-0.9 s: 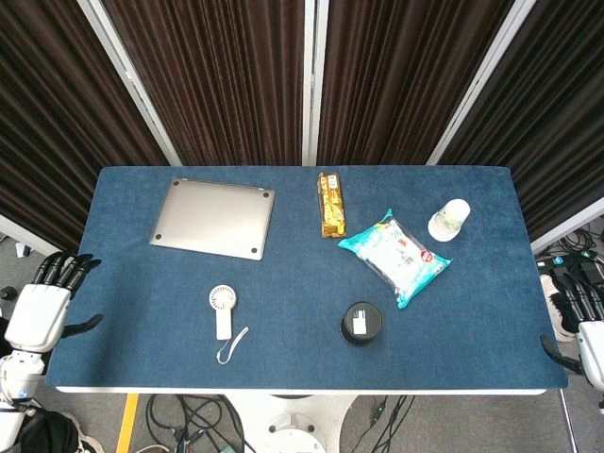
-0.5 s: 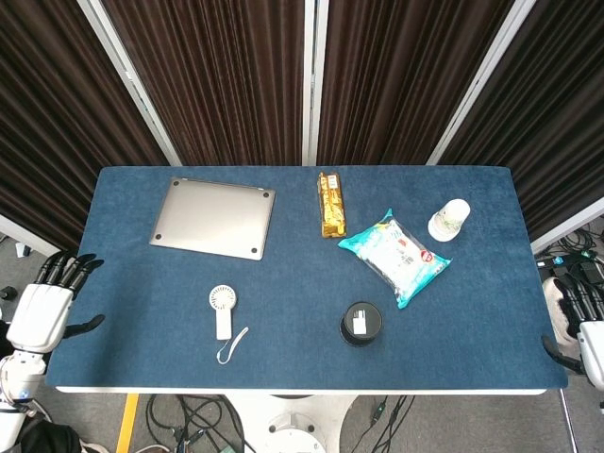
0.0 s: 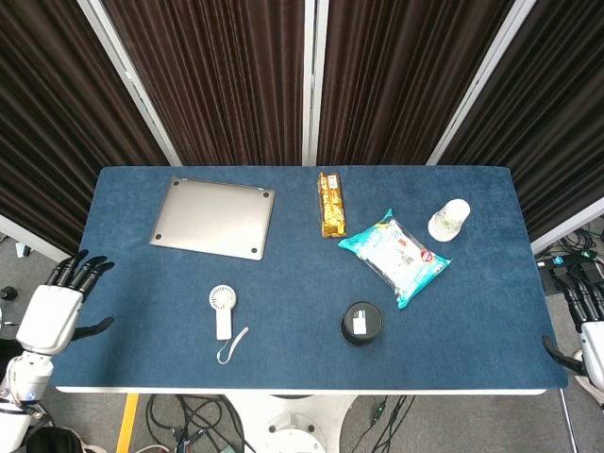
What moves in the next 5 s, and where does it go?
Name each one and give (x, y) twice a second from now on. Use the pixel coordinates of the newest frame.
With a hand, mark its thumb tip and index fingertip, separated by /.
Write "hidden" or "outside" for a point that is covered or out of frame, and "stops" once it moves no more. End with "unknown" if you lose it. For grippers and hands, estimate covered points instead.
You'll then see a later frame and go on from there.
left robot hand: (112, 319)/(113, 264) (127, 317)/(138, 275) (172, 336)/(191, 304) (189, 346)/(211, 318) (194, 344)/(218, 316) (197, 339)/(219, 311) (198, 337)/(220, 310) (200, 338)/(221, 311) (200, 338)/(222, 311) (201, 338)/(223, 311) (198, 328)/(213, 313)

